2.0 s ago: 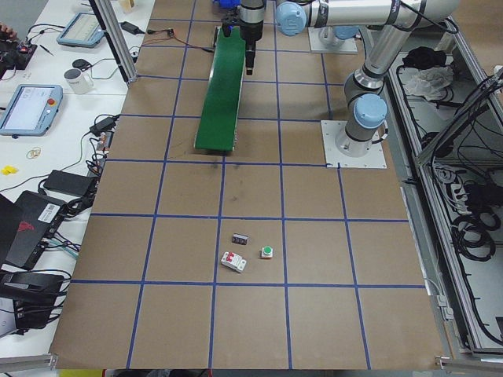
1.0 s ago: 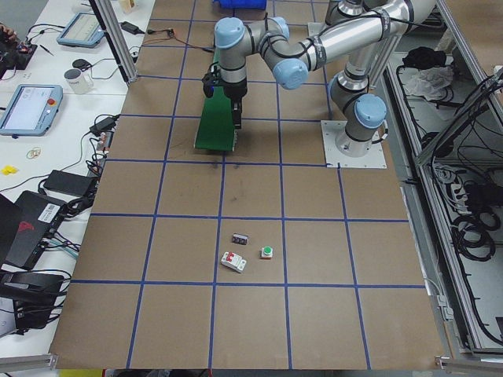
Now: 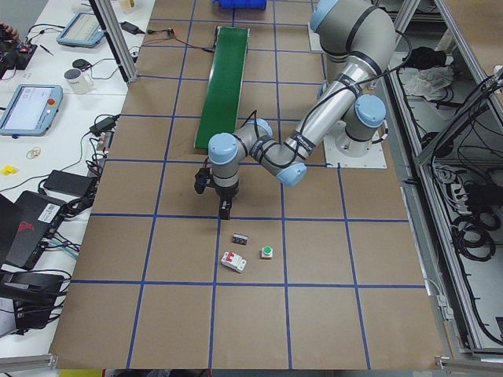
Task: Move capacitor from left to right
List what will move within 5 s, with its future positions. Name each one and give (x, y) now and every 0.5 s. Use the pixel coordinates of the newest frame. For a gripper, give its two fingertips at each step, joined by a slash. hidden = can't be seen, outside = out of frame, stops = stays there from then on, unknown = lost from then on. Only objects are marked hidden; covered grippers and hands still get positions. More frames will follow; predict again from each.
dark cylindrical capacitor: (240, 239) (240, 239) (240, 239) (240, 234) (239, 224) (239, 214) (226, 175) (215, 143) (210, 134) (211, 135) (212, 125)
robot's left gripper: (228, 219)/(232, 198) (238, 234)/(242, 212) (237, 240)/(243, 219) (236, 240)/(243, 221) (238, 235)/(241, 228) (234, 219)/(237, 211) (218, 169)/(220, 163) (211, 144)/(212, 138) (207, 137)/(207, 130) (207, 138)/(208, 131) (217, 128)/(216, 112)
robot's right gripper: outside outside outside outside outside (256, 10)/outside (250, 9)/outside (250, 9)/outside (252, 4)/outside (258, 0)/outside outside

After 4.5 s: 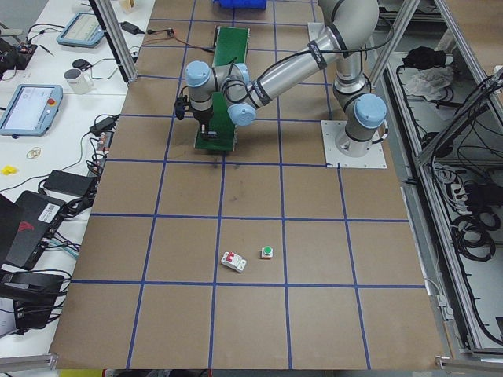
dark cylindrical capacitor: (211, 135) (212, 125) (214, 116) (215, 107) (216, 100) (217, 93) (219, 87) (220, 81) (221, 76) (222, 70) (223, 65)
robot's left gripper: (207, 138)/(208, 131) (217, 128)/(216, 112) (236, 112)/(233, 97) (241, 108)/(238, 94) (245, 106)/(242, 93) (246, 105)/(243, 93) (246, 106)/(243, 94) (246, 109)/(243, 97) (246, 109)/(243, 97) (246, 108)/(243, 96) (254, 101)/(252, 88)
robot's right gripper: (258, 0)/outside outside (250, 0)/outside (247, 8)/outside (233, 19)/(235, 8) (228, 24)/(229, 13) (228, 22)/(229, 12) (228, 23)/(229, 13) (223, 27)/(225, 18) stops

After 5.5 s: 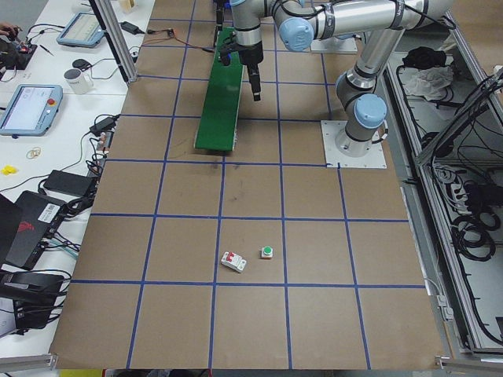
dark cylindrical capacitor: (224, 60) (225, 54) (226, 49) (227, 44) (228, 40) hidden hidden hidden hidden hidden hidden
robot's left gripper: (257, 101)/(255, 88) (260, 101)/(258, 88) (260, 100)/(258, 87) (258, 95)/(256, 81) (258, 91)/(257, 77) (257, 89)/(257, 75) (257, 89)/(257, 75) (257, 91)/(257, 77) (257, 87)/(257, 74) (255, 84)/(256, 70) (255, 83)/(256, 69)
robot's right gripper: (219, 34)/(220, 25) (221, 40)/(223, 31) (227, 46)/(228, 37) (226, 45)/(228, 35) (225, 45)/(227, 35) (226, 35)/(227, 32) outside outside outside outside outside

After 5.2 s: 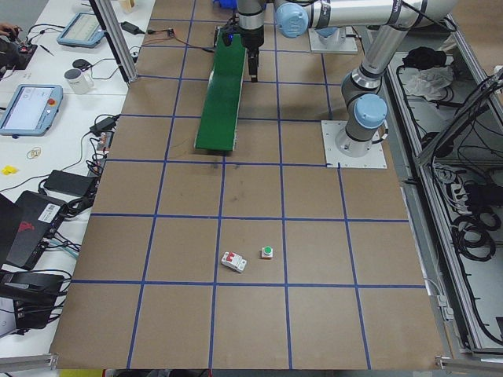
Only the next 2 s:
robot's left gripper: (254, 82)/(256, 68) (249, 74)/(251, 59) stops
robot's right gripper: outside outside outside stops

